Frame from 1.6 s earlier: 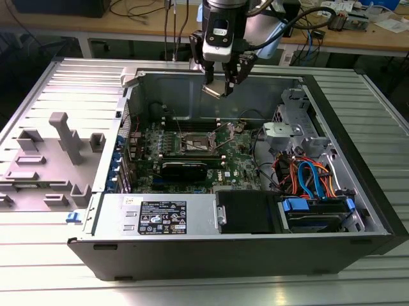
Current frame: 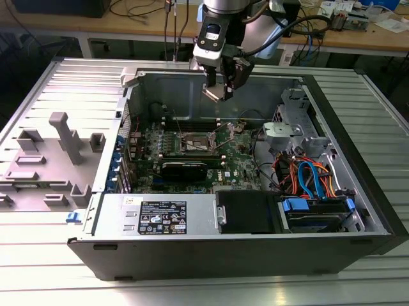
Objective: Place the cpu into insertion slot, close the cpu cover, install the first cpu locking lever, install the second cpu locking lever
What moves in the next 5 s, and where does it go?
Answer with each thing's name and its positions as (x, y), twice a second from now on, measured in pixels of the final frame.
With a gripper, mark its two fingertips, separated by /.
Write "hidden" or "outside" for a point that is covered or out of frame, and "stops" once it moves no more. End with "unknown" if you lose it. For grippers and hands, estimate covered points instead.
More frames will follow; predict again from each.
silver CPU chip: (217, 92) (217, 92) (217, 92) (217, 93) (217, 93) (217, 95) (217, 96) (217, 98) stops
gripper: (226, 97)/(212, 87) (226, 97)/(212, 87) (226, 97)/(212, 87) (226, 98)/(212, 87) (226, 99)/(213, 88) (226, 101)/(213, 89) (225, 103)/(214, 91) (224, 105)/(215, 93) stops

